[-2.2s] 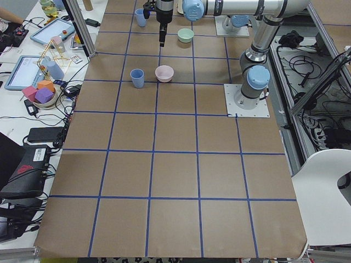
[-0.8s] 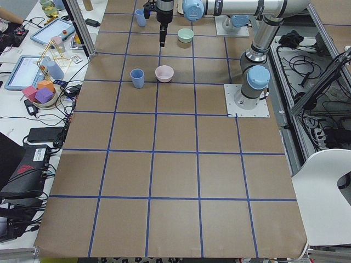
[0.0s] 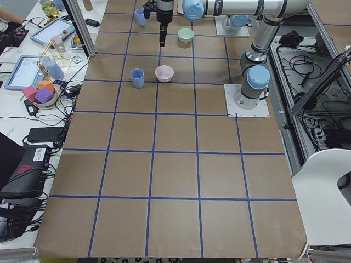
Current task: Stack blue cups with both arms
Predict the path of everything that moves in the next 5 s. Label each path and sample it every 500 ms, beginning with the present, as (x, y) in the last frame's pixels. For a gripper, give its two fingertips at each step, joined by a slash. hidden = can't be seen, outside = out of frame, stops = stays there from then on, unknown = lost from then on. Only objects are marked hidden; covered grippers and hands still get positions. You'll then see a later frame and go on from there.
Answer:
blue cup: (141, 18) (141, 18) (141, 18) (141, 18) (141, 18) (141, 18) (141, 18) (142, 15) (146, 7) (148, 1) (149, 1)
robot's left gripper: (162, 47)/(164, 36) (162, 47)/(164, 36) (163, 47)/(164, 36) (163, 47)/(164, 36) (163, 47)/(164, 36) (163, 47)/(164, 36) (163, 47)/(164, 36) (162, 47)/(164, 37) (149, 57)/(152, 46) (139, 71)/(143, 61) (138, 74)/(141, 67)
robot's right gripper: outside outside outside (142, 1)/outside (142, 8)/(145, 1) (144, 13)/(147, 6) (144, 17)/(146, 13) (145, 13)/(145, 13) (149, 1)/(149, 0) outside outside

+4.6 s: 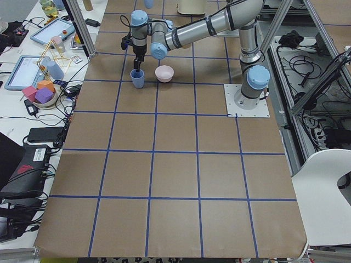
blue cup: (138, 78) (138, 78) (141, 68) (145, 57) (148, 50) (151, 49) (153, 47) stops
blue cup: (149, 1) (149, 1) hidden hidden hidden hidden hidden (150, 12) (150, 19) (151, 27) (151, 32)
robot's left gripper: (138, 72)/(142, 63) (138, 74)/(141, 68) (138, 68)/(139, 68) (141, 51)/(141, 51) (153, 43)/(153, 43) (151, 43)/(154, 39) (150, 37)/(153, 27) (168, 38)/(169, 27) (167, 46)/(168, 35) stops
robot's right gripper: outside outside outside outside outside outside outside (151, 5)/(151, 4) (155, 19)/(155, 19) (154, 27)/(154, 27) (154, 29)/(154, 29)

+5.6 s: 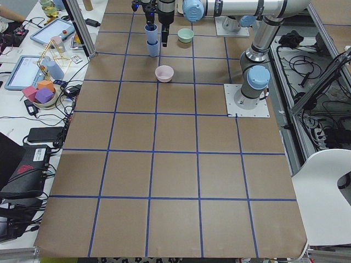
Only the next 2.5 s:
blue cup: (151, 33) (152, 37) (152, 41) stops
robot's right gripper: (154, 31)/(154, 31) (153, 33)/(154, 29) (146, 17)/(149, 10) outside outside outside

